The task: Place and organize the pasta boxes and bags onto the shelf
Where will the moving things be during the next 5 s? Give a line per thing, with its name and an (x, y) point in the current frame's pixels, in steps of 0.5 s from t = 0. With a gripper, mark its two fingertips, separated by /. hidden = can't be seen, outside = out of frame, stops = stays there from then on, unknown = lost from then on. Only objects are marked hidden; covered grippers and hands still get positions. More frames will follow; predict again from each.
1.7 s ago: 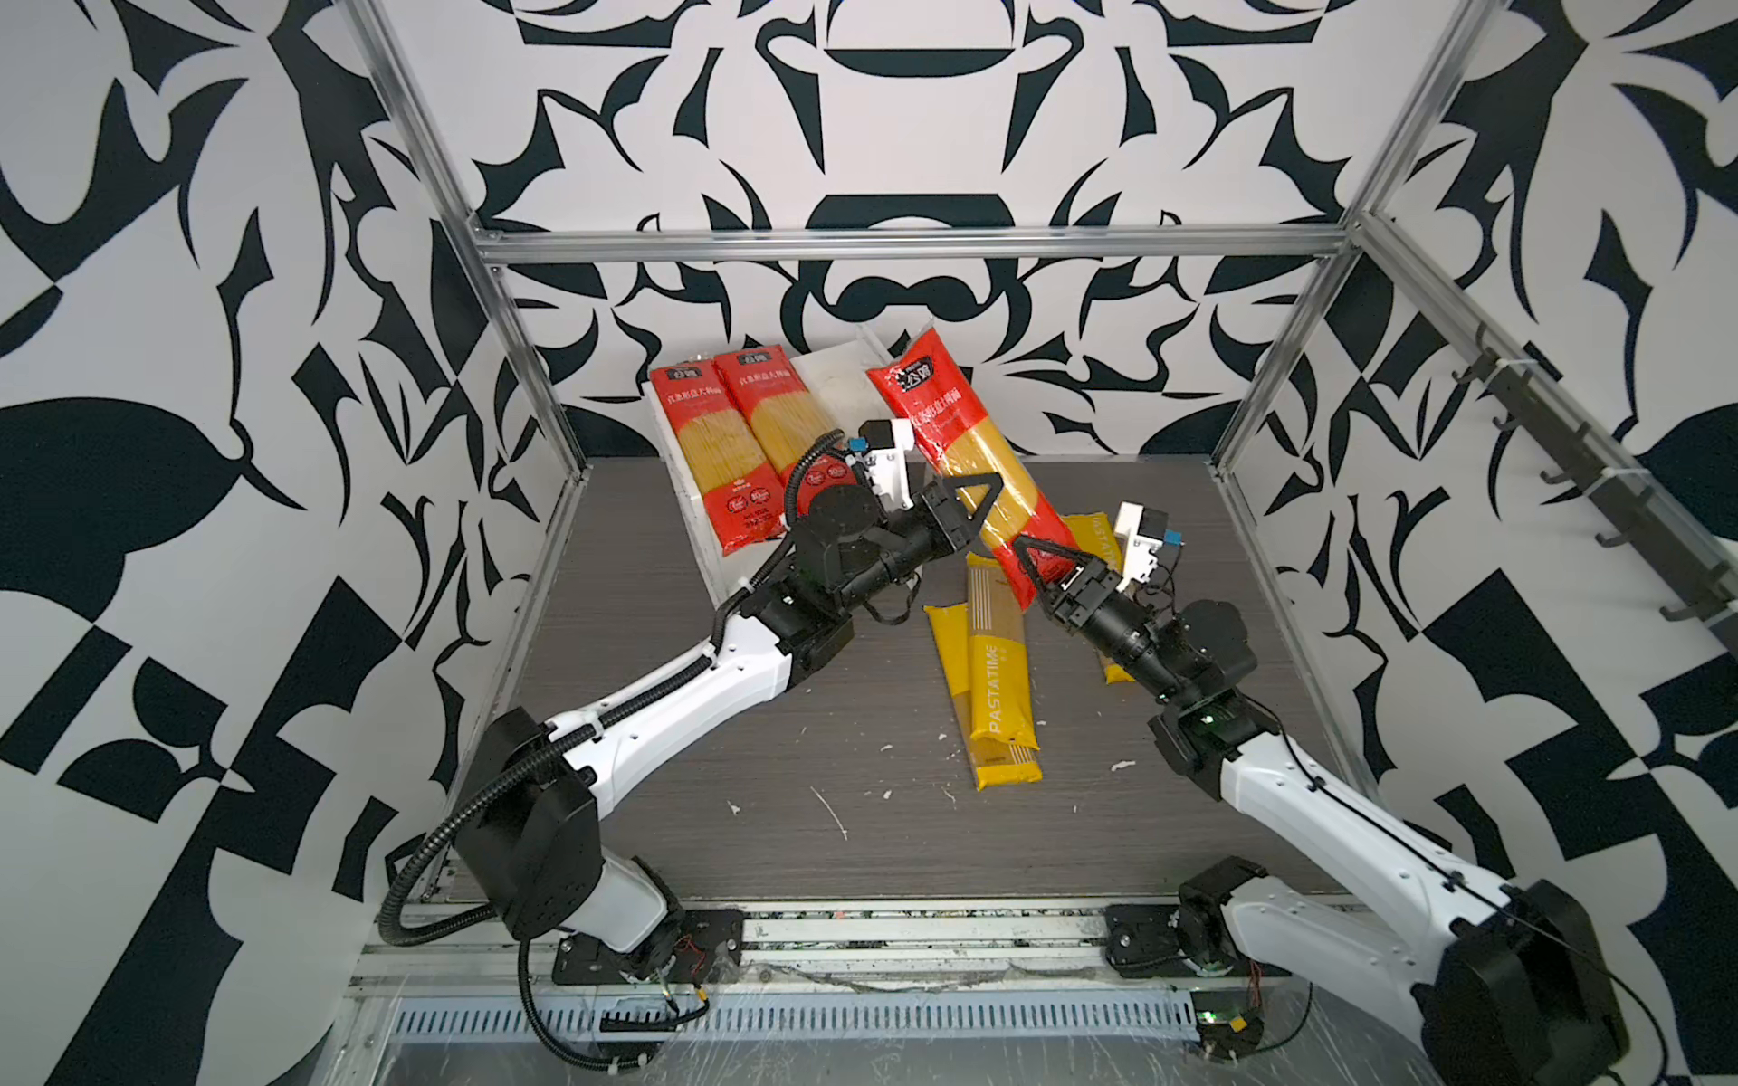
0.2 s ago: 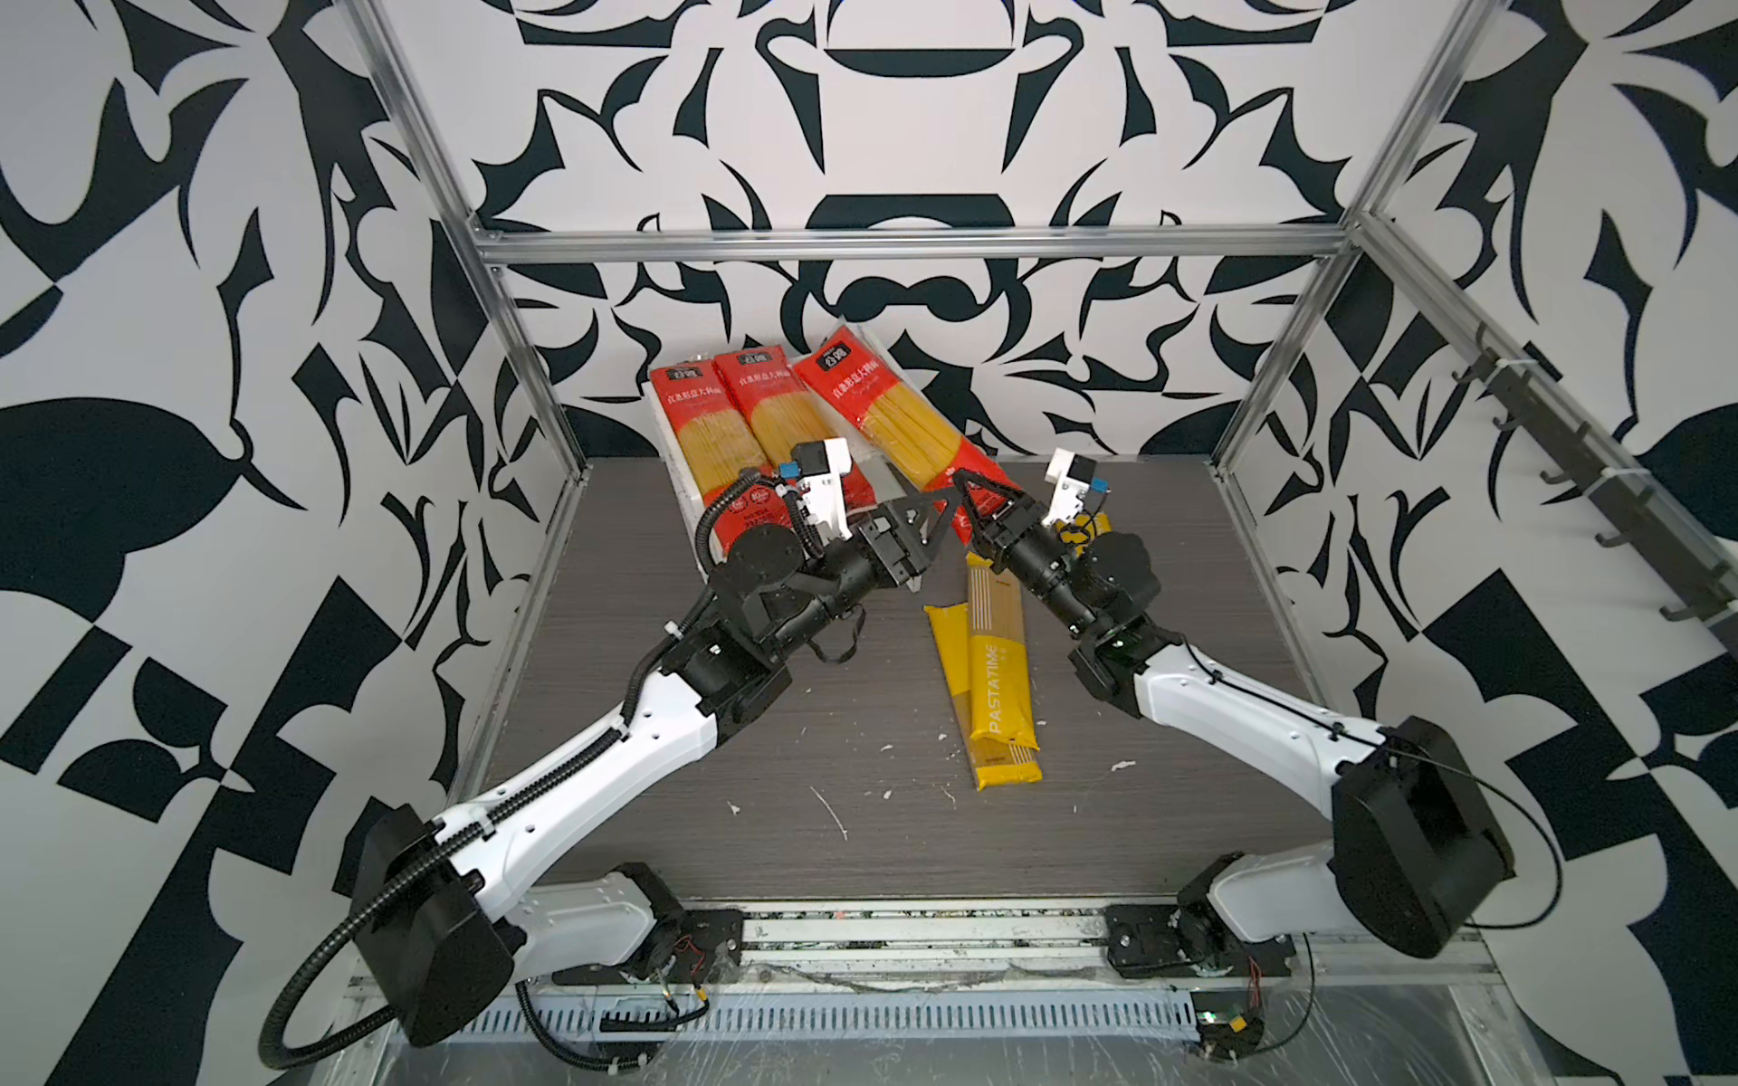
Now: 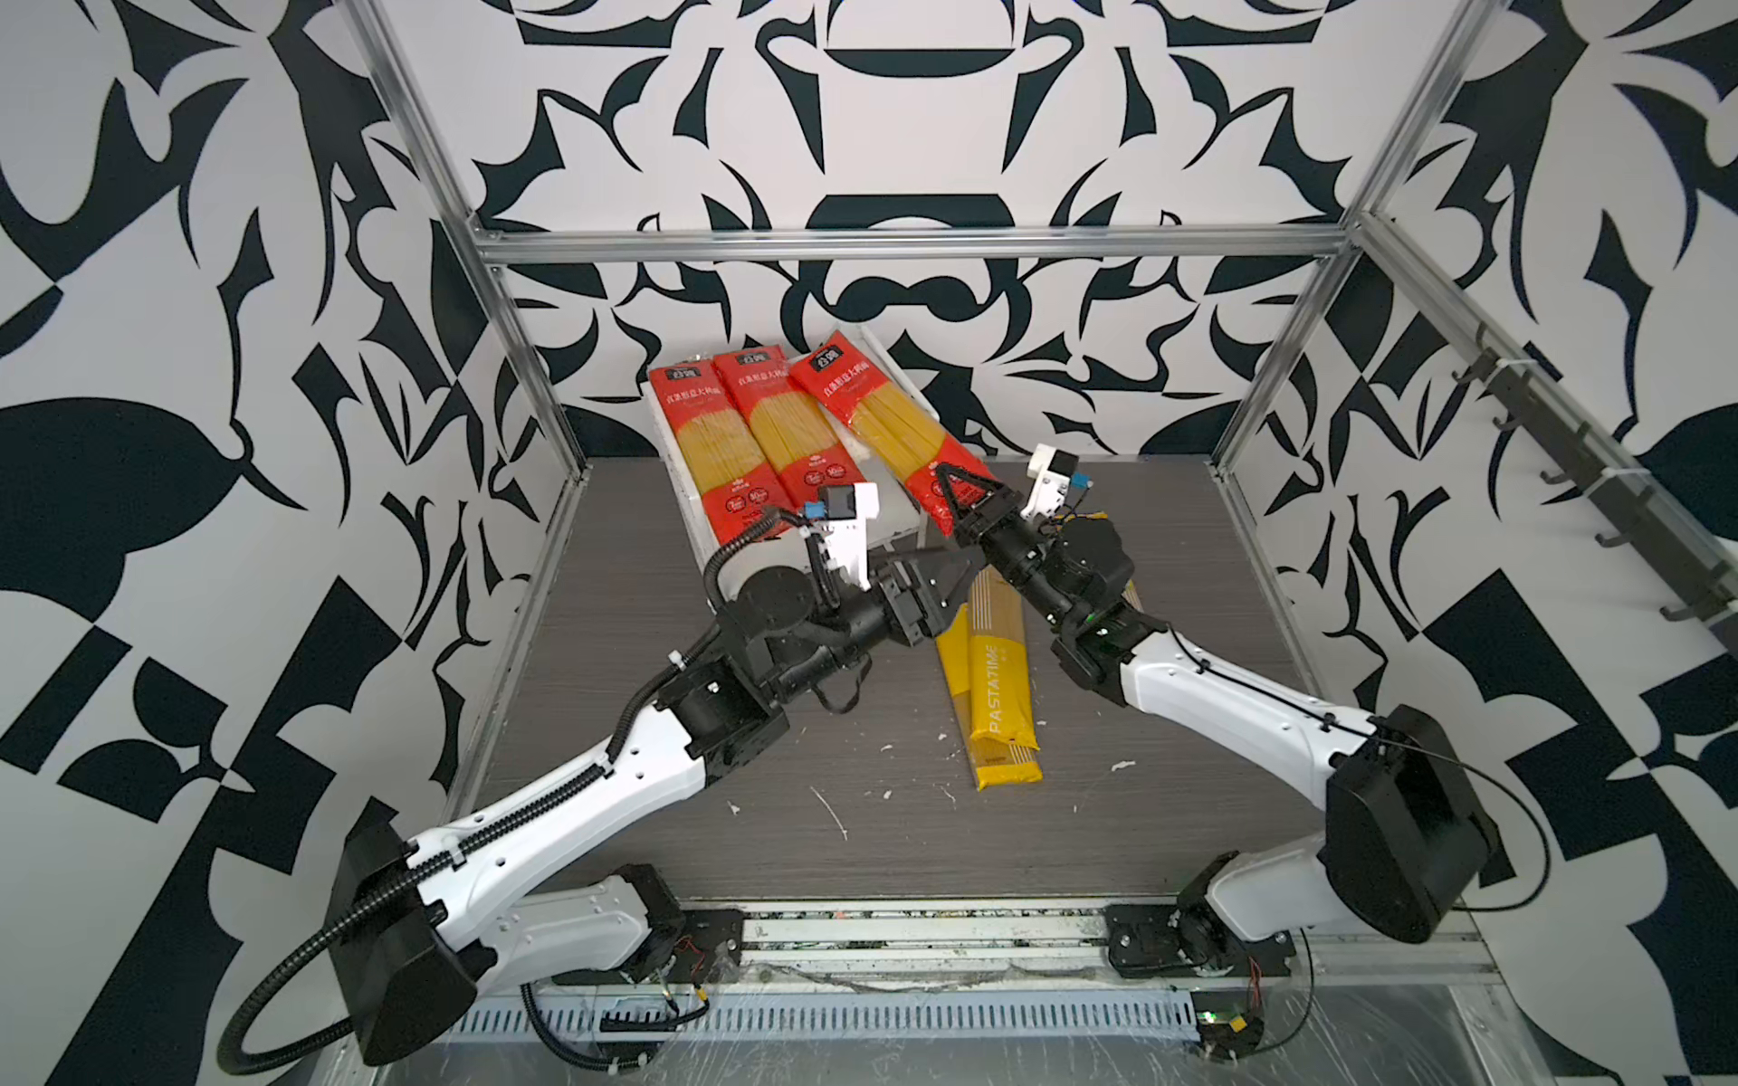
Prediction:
red spaghetti bag: (894, 429) (867, 411) stops
robot's left gripper: (947, 551)/(982, 555) (891, 666)/(937, 679) (889, 661)/(934, 674) (891, 657)/(937, 671) (894, 656)/(940, 671) (893, 656)/(939, 671) (913, 670)/(956, 673) (949, 699)/(988, 692) (960, 695)/(984, 686) (961, 694)/(989, 683) (942, 673)/(977, 659)
robot's right gripper: (940, 468)/(941, 476) (896, 451)/(899, 460) (870, 432)/(883, 461) (888, 464)/(896, 480) (865, 438)/(885, 472) (873, 461)/(900, 504) (1015, 596)/(1030, 606) (1010, 664)/(1040, 681) (995, 647)/(1006, 661) (998, 652)/(999, 656) (1008, 661)/(1009, 663)

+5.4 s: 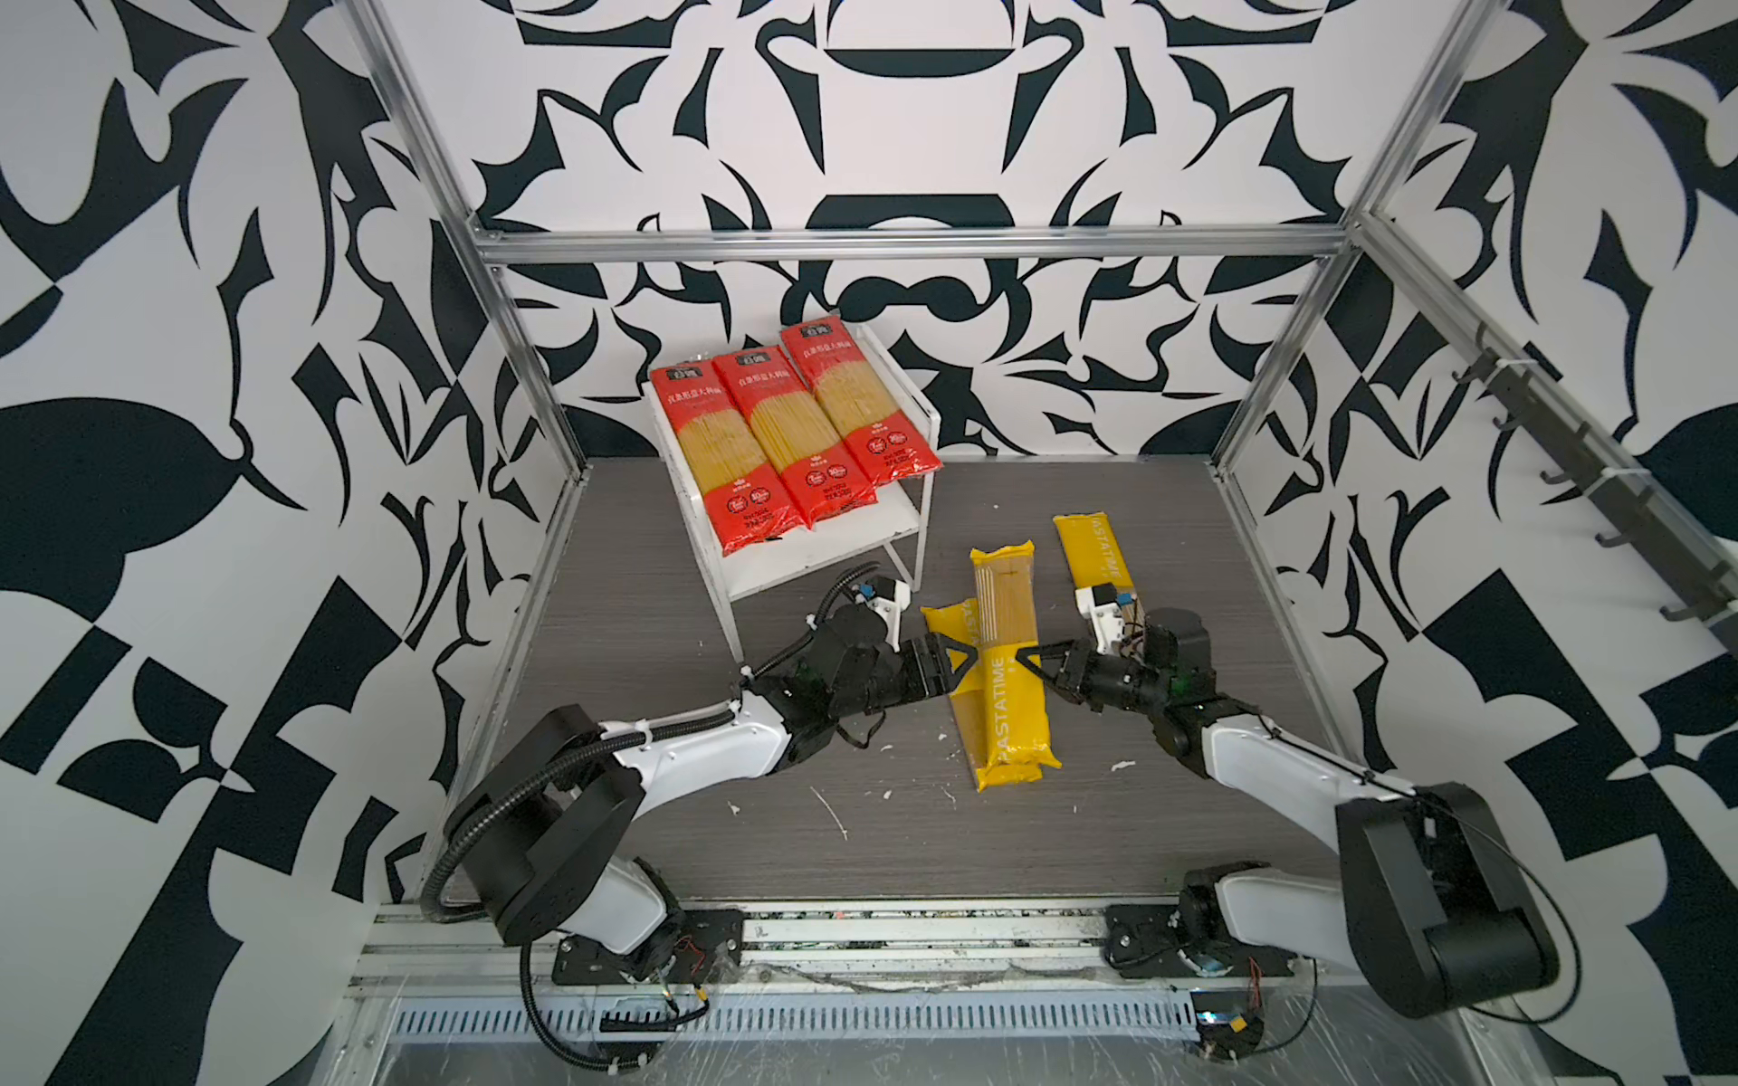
yellow spaghetti bag: (1010, 657) (1025, 636) (1016, 617) (984, 647) (945, 703) (932, 706) (919, 706) (907, 703) (907, 703) (934, 684) (956, 647)
robot's left gripper: (940, 665)/(976, 654) (971, 665)/(1008, 656) (1012, 654)/(1031, 647) (984, 663)/(999, 660) (928, 722)/(941, 730) (906, 733)/(914, 744) (884, 734)/(891, 745) (879, 723)/(885, 734) (875, 680)/(892, 706) (854, 634)/(884, 663) (836, 636)/(875, 641)
robot's right gripper: (1018, 658)/(1019, 659) (1035, 634)/(1036, 635) (1020, 617)/(1021, 619) (1011, 622)/(1012, 635) (1022, 620)/(1052, 618) (1022, 636)/(1054, 632) (994, 656)/(1006, 649) (980, 667)/(985, 663) (975, 656)/(977, 654) (990, 637)/(995, 638) (1020, 616)/(1023, 623)

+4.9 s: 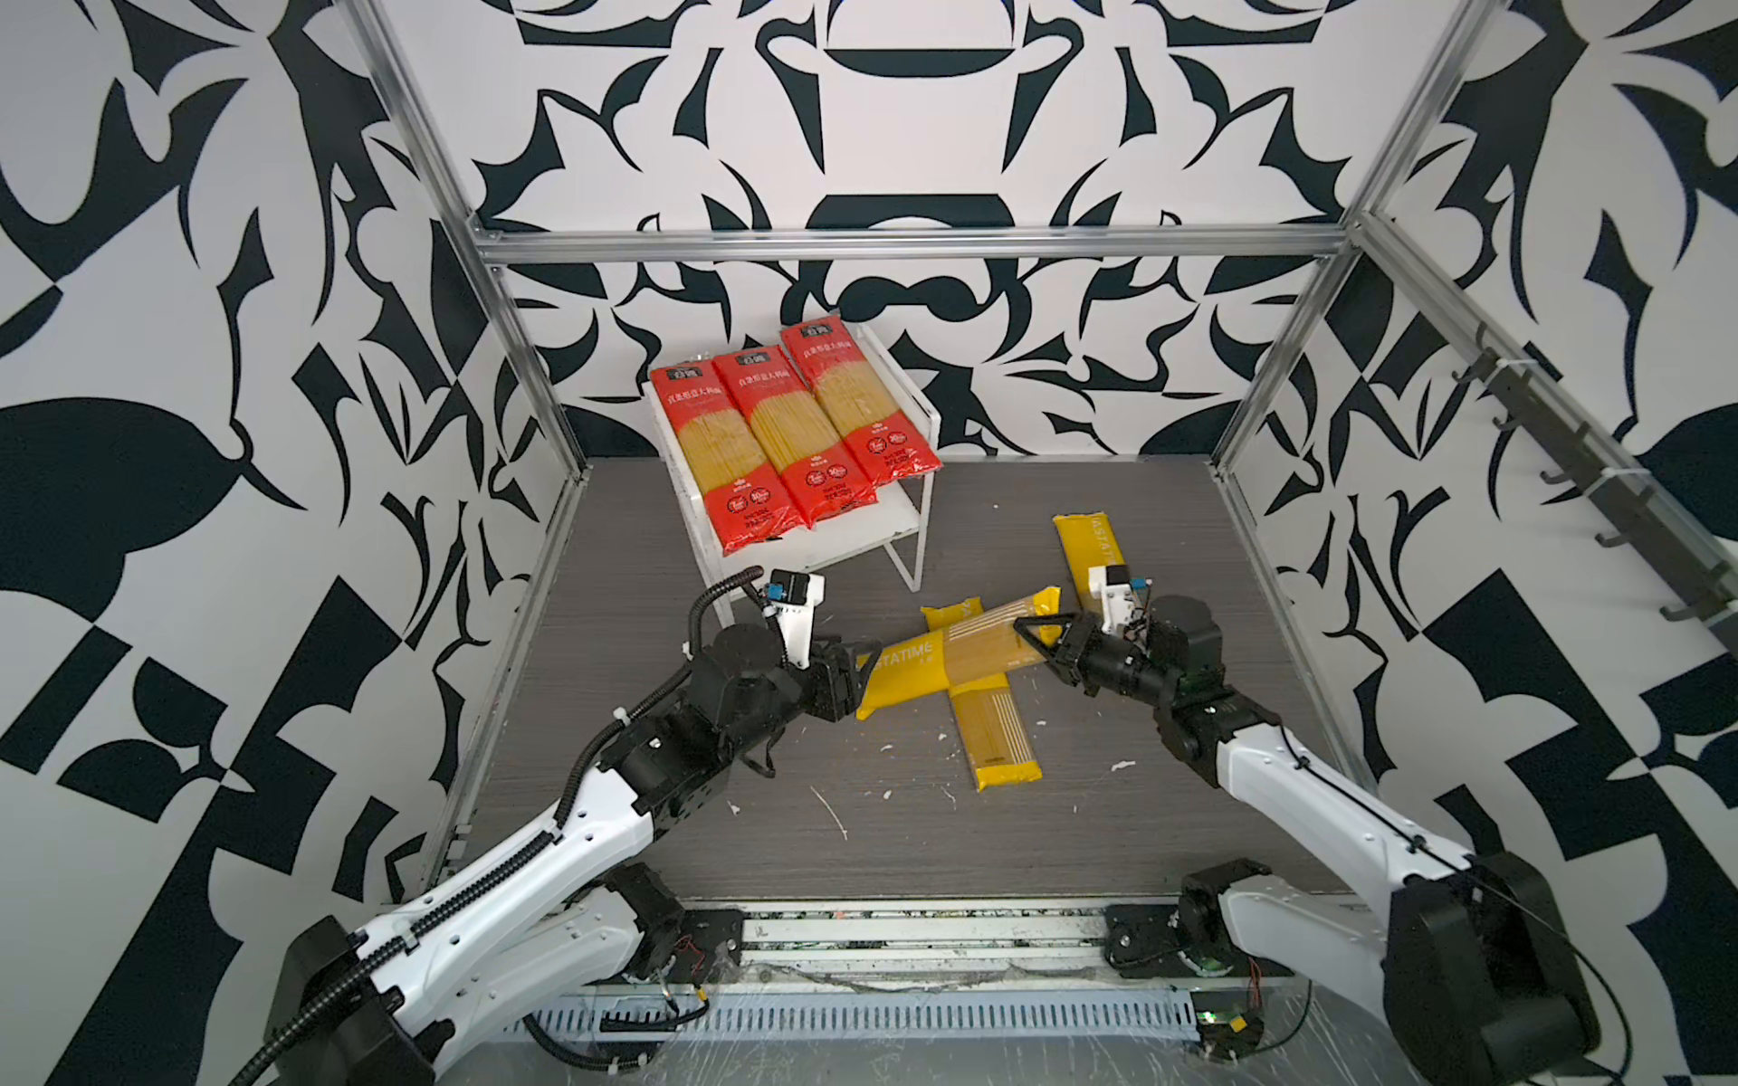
yellow spaghetti bag: (959, 652) (945, 630) (955, 598) (923, 573) (885, 549) (829, 576) (817, 589) (823, 595) (811, 589) (798, 582) (791, 579)
robot's left gripper: (840, 636)/(879, 646) (831, 655)/(872, 645) (803, 644)/(842, 625) (796, 644)/(833, 624) (802, 643)/(841, 622) (789, 632)/(828, 598) (823, 616)/(849, 586) (836, 592)/(841, 583) (813, 596)/(817, 586) (823, 598)/(827, 588) (824, 604)/(833, 581)
robot's right gripper: (1015, 625)/(1018, 631) (1011, 619)/(1013, 625) (1025, 595)/(1026, 601) (1005, 564)/(1004, 571) (931, 559)/(933, 564) (884, 594)/(886, 599) (871, 612)/(873, 622) (888, 625)/(892, 650) (894, 641)/(900, 665) (869, 646)/(881, 662) (855, 640)/(857, 643)

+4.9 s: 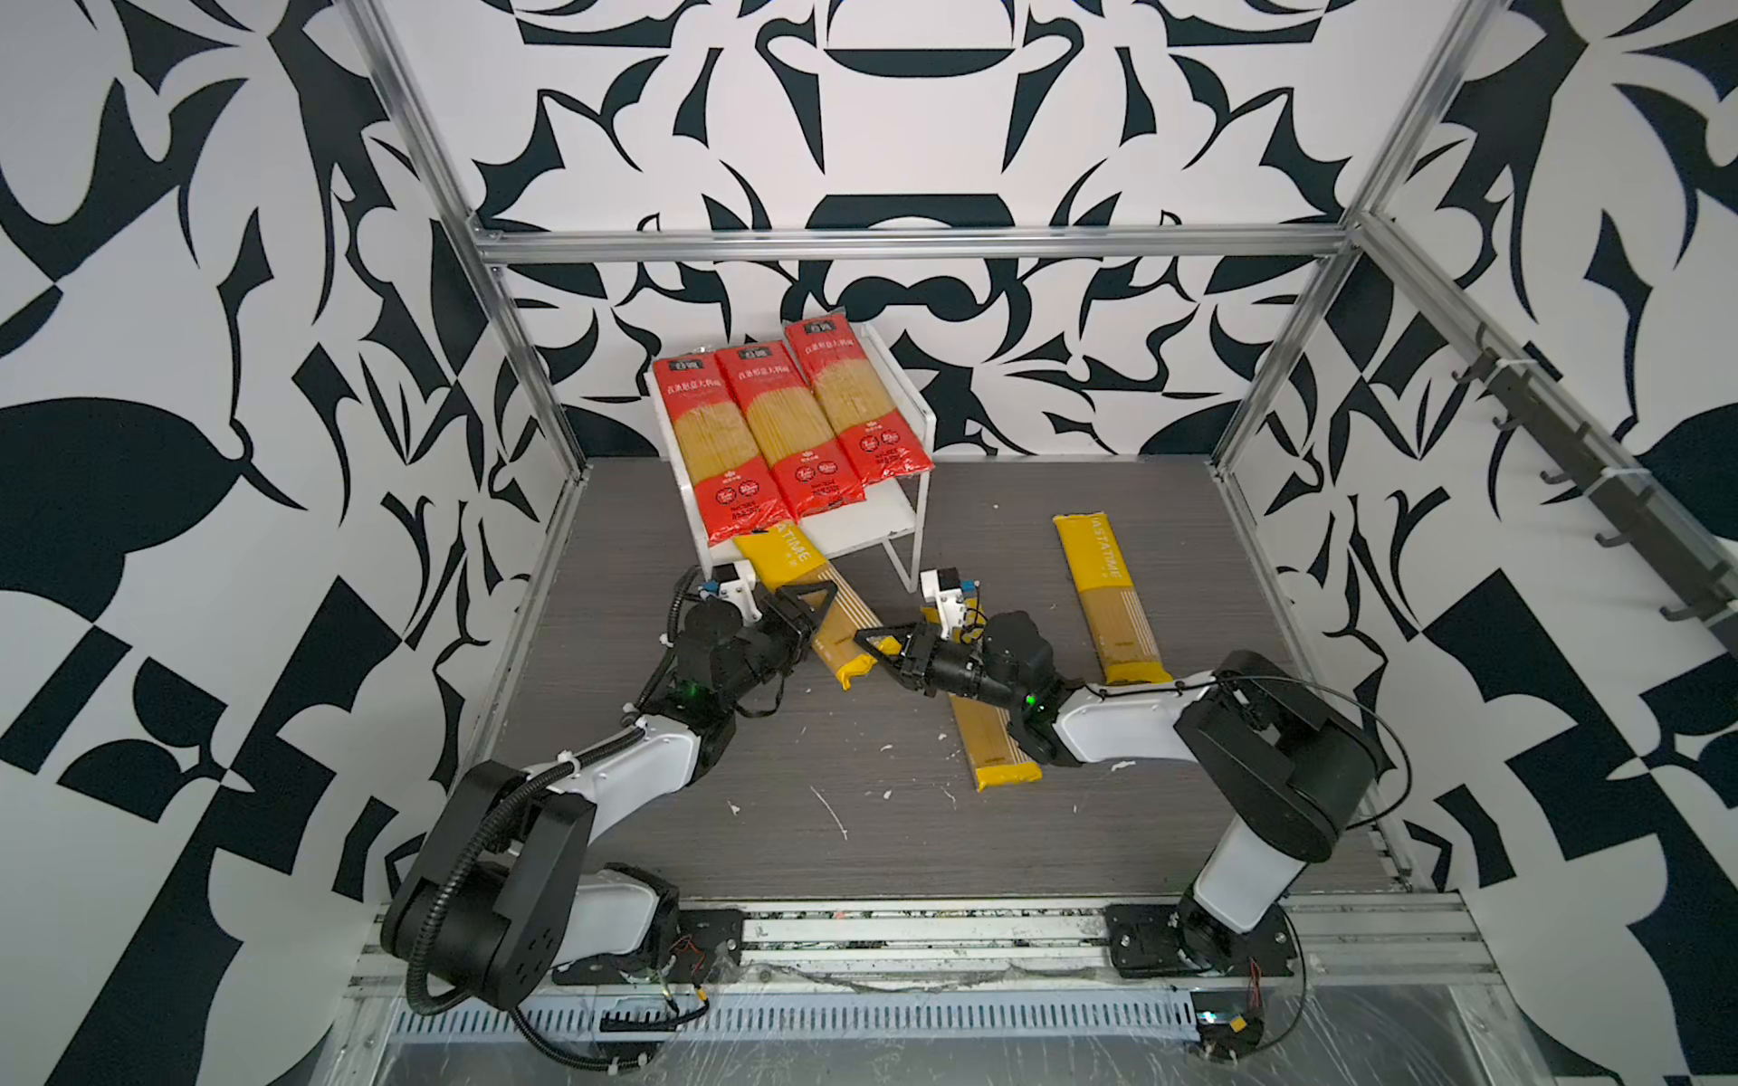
yellow spaghetti bag: (796, 578) (764, 581) (739, 554) (732, 531) stops
robot's left gripper: (826, 602)/(833, 584) (781, 635)/(798, 605) (706, 661)/(736, 629) (698, 662)/(731, 630) (704, 656)/(736, 626) (711, 652)/(742, 623) (775, 662)/(813, 647) (878, 689)/(924, 689) (922, 725)/(961, 718) (941, 725)/(958, 718) (942, 720)/(961, 711)
robot's right gripper: (856, 639)/(858, 643) (821, 632)/(824, 636) (774, 595)/(778, 598) (755, 585)/(759, 589) (754, 581)/(757, 585) (756, 575)/(776, 602) (855, 633)/(917, 647) (1020, 665)/(1053, 671) (1004, 708)/(1035, 718) (976, 709)/(987, 717) (979, 704)/(981, 705)

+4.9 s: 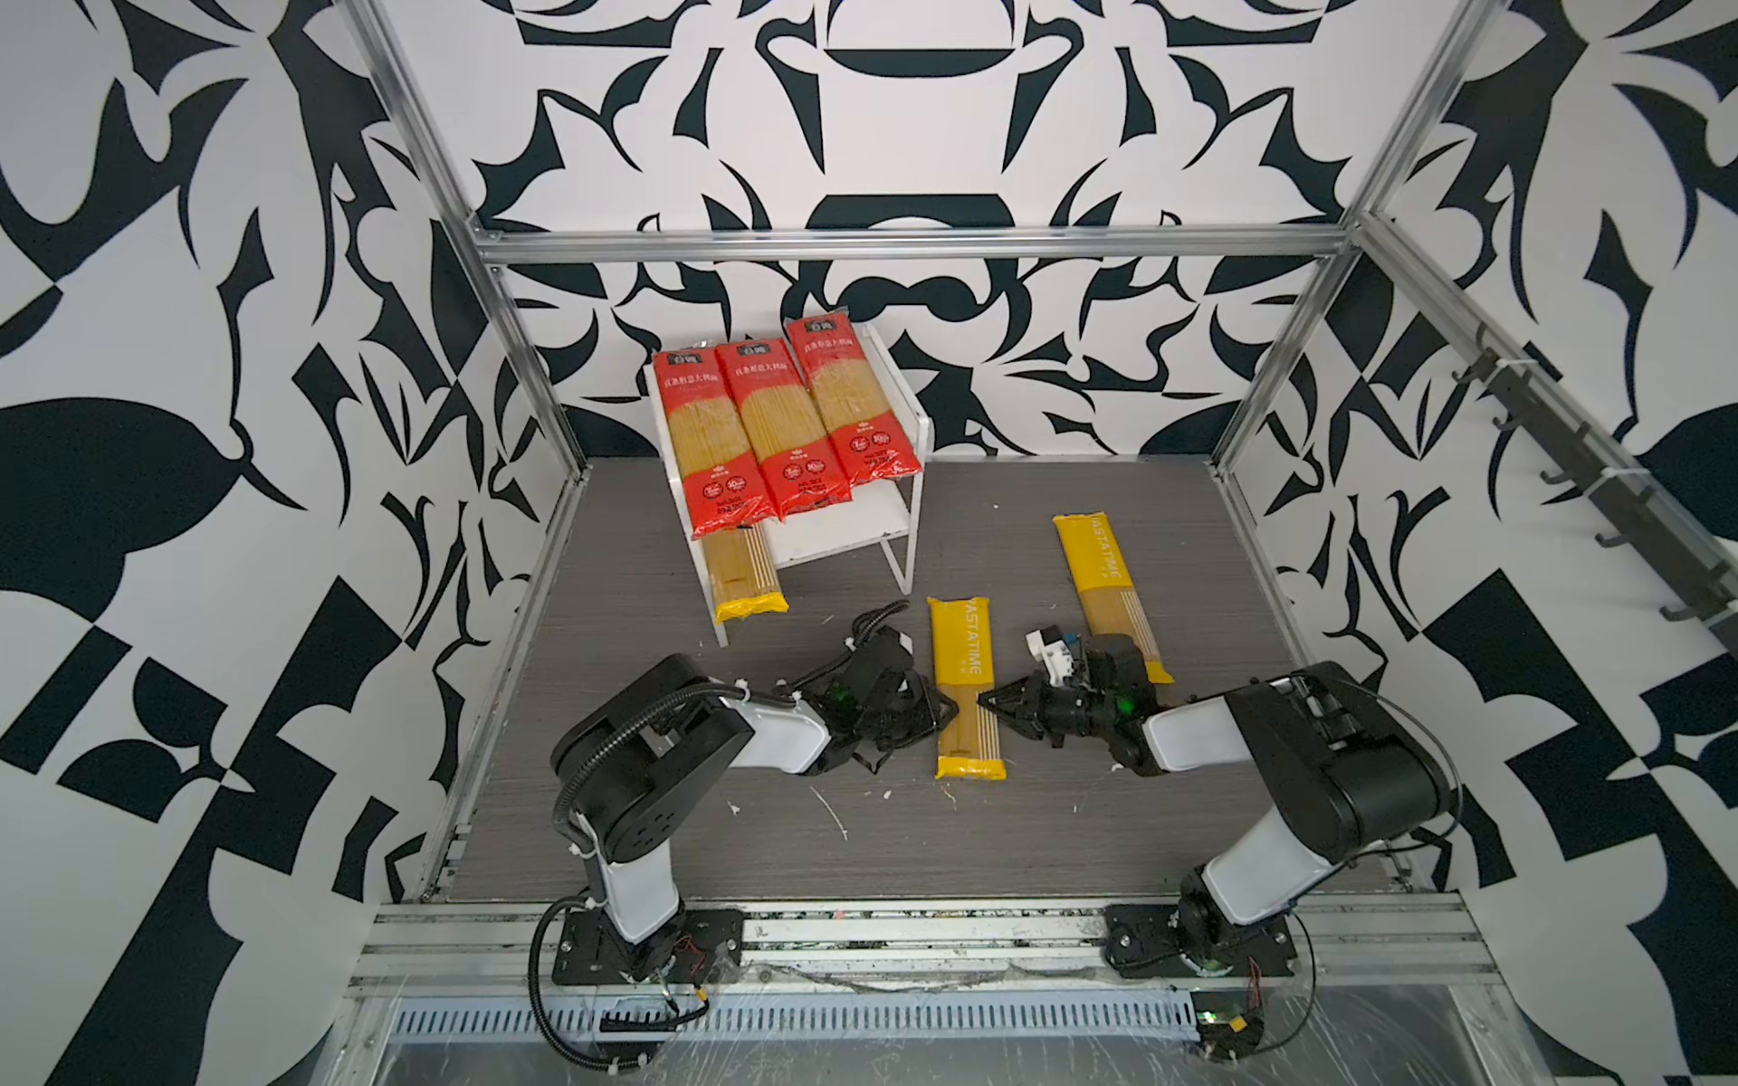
yellow spaghetti bag: (964, 687) (978, 679) (972, 673) (934, 668) (922, 658) (906, 640) (883, 622) (847, 579) (817, 525) (805, 509) (797, 507)
robot's left gripper: (947, 717)/(959, 711) (934, 689)/(961, 675) (927, 664)/(952, 643) (941, 646)/(951, 634) (921, 629)/(926, 621) (905, 608)/(909, 600) (894, 602)/(901, 582) (856, 620)/(875, 597) (824, 679)/(855, 662) (786, 727)/(823, 709) (794, 726)/(832, 709)
robot's right gripper: (979, 704)/(980, 706) (990, 691)/(991, 692) (984, 683)/(984, 684) (952, 680)/(952, 681) (966, 683)/(975, 698) (932, 705)/(946, 717) (931, 672)/(933, 675) (881, 622)/(883, 626) (840, 565)/(843, 570) (814, 550)/(817, 555) (805, 547)/(821, 579)

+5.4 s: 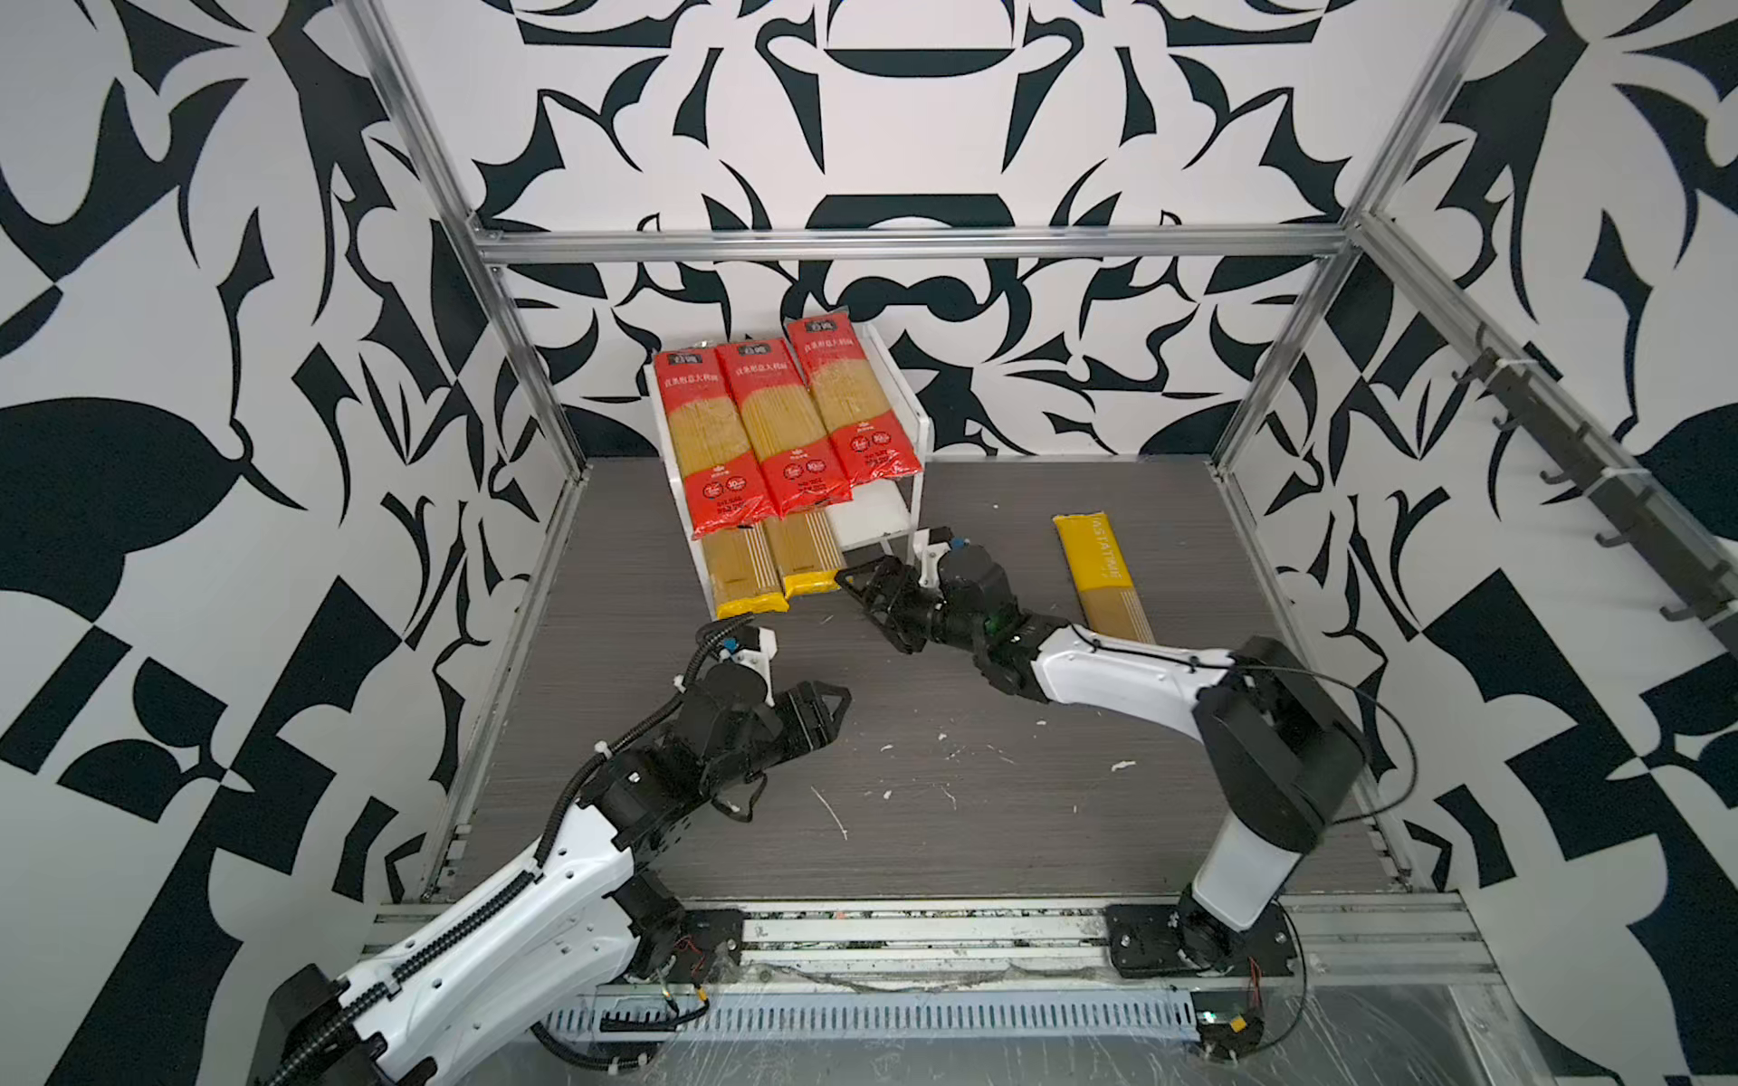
yellow spaghetti bag: (1111, 597) (1111, 597) (1111, 597) (1103, 600) (1028, 663) (985, 706) (988, 714) (990, 712) (994, 706) (993, 693) (986, 673)
robot's left gripper: (813, 711)/(850, 697) (895, 683)/(939, 686) (946, 670)/(992, 677) (946, 667)/(992, 673) (942, 664)/(987, 668) (941, 667)/(984, 669) (951, 706)/(990, 703) (950, 717)/(975, 711) (948, 712)/(968, 706) (922, 681)/(961, 680) (948, 677)/(980, 678)
robot's right gripper: (838, 577)/(863, 609) (1041, 596)/(1086, 615) (1120, 609)/(1168, 633) (1113, 622)/(1125, 631) (1040, 685)/(1042, 686) (1016, 736)/(1038, 743) (1031, 688)/(1054, 701) (990, 665)/(1007, 674) (992, 672)/(994, 673) (1001, 632)/(1002, 633) (981, 626)/(981, 626)

